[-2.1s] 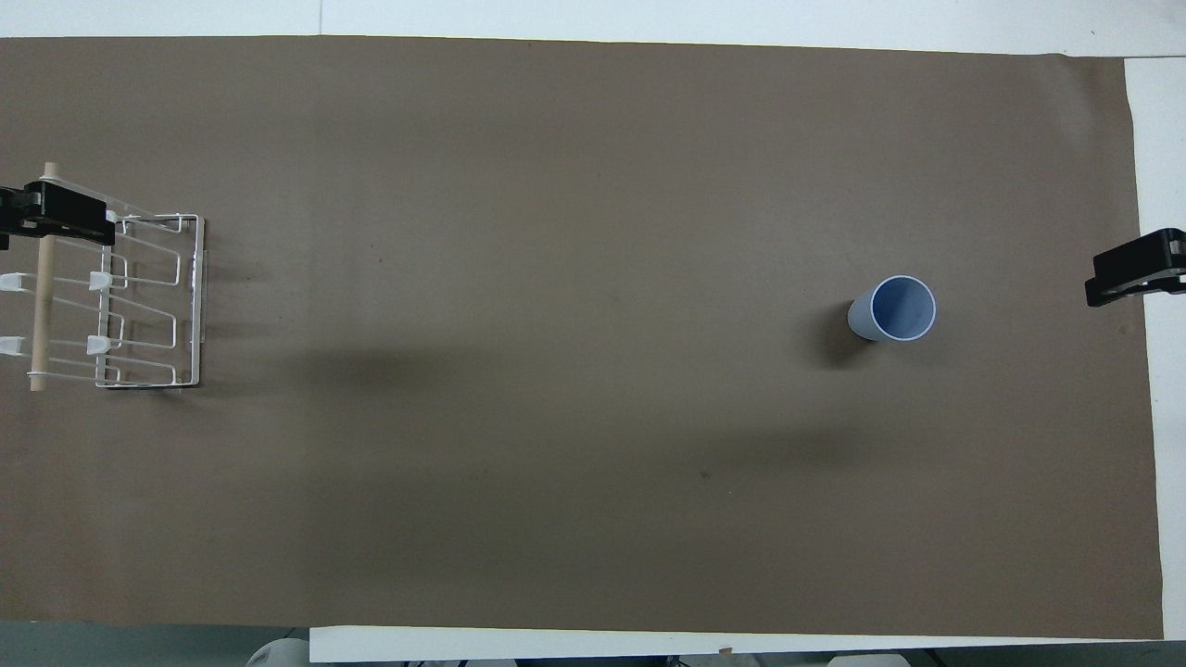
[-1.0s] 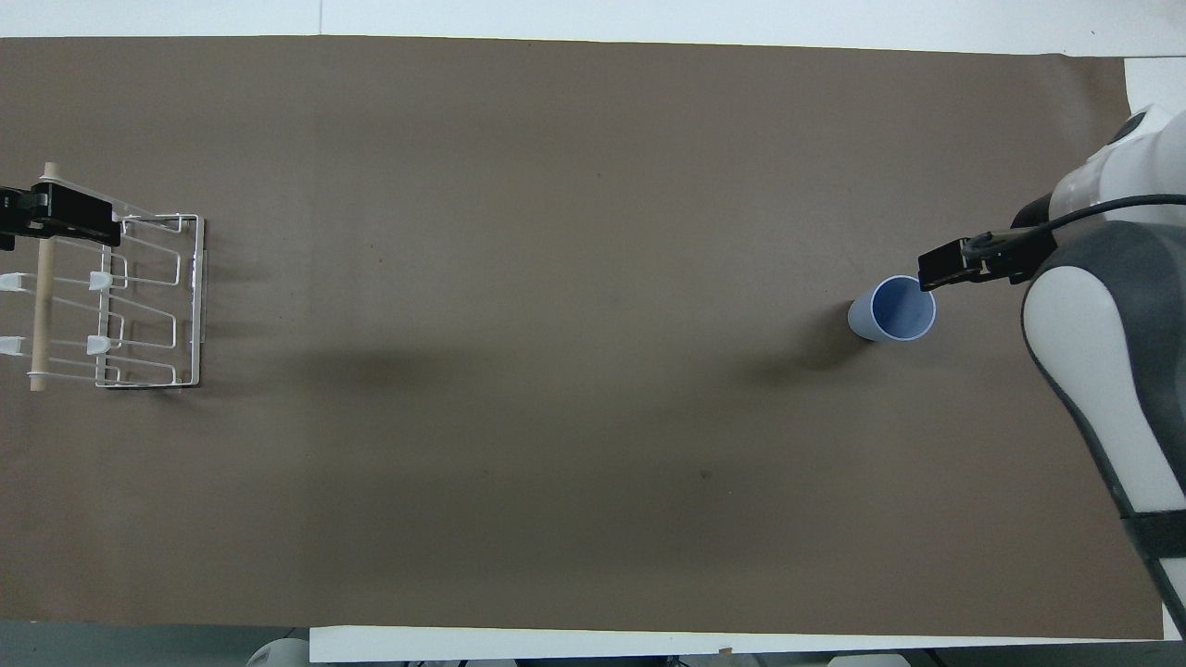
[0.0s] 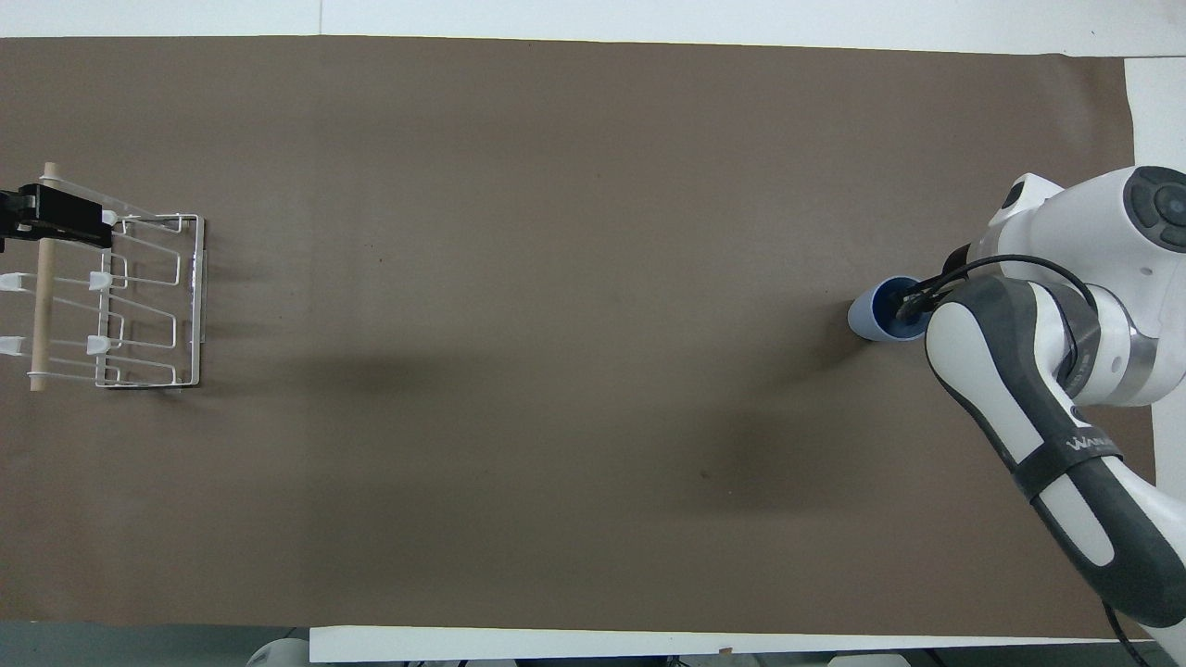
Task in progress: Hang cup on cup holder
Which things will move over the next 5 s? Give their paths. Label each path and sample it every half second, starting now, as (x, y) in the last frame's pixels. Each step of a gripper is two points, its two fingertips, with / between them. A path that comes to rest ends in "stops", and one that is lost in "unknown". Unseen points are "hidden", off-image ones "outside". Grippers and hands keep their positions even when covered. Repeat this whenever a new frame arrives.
blue plastic cup: (891, 309) (883, 308) (793, 280) (623, 302) (479, 320) (410, 323) (395, 322) stops
robot's left gripper: (98, 235)/outside (99, 235)/outside (98, 235)/outside (99, 235)/outside (98, 235)/outside (99, 260)/outside (233, 249)/(155, 305) (330, 226)/(307, 321) (330, 239)/(317, 336) (359, 266)/(351, 363) (386, 272)/(382, 364)
robot's right gripper: (930, 295)/(890, 306) (912, 302)/(909, 303) (825, 274)/(822, 274) (645, 308)/(642, 308) (519, 343)/(517, 341) (438, 348)/(435, 346) stops

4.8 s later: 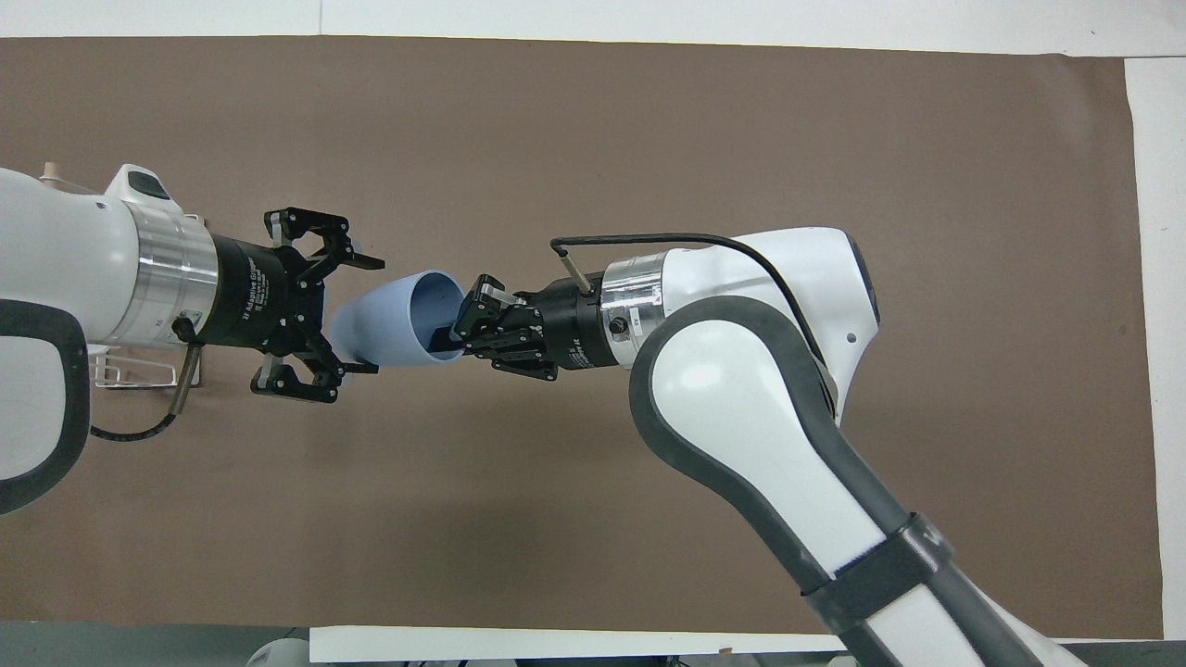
blue plastic cup: (397, 321) (406, 314) (410, 311) (381, 311) (268, 299) hidden hidden hidden hidden hidden hidden
robot's left gripper: (374, 267)/(369, 362) (394, 281)/(395, 355) (394, 281)/(395, 355) (366, 281)/(370, 353) (248, 272)/(246, 342) (23, 209)/(11, 283) outside (41, 149)/(9, 207) (52, 154)/(22, 212) (78, 163)/(50, 219) (102, 168)/(67, 238)
robot's right gripper: (442, 344)/(439, 342) (448, 336)/(445, 334) (448, 336)/(445, 334) (542, 314)/(506, 291) (698, 282)/(637, 248) (935, 250)/(847, 239) (1162, 294)/(1048, 285) (1138, 294)/(1026, 291) stops

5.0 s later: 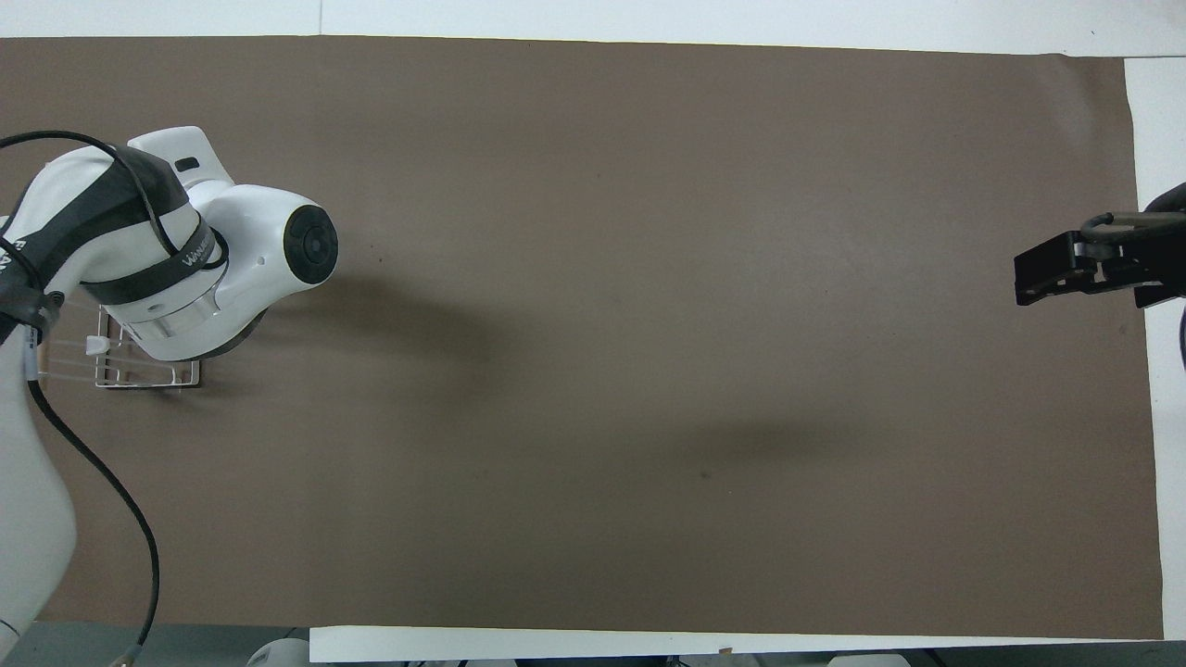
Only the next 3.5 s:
robot's left gripper: (100, 167)/(65, 237) (112, 159)/(70, 229) (108, 127)/(53, 198) (143, 182)/(63, 240) (144, 245)/(41, 260) (86, 249)/outside (77, 237)/outside (76, 238)/outside

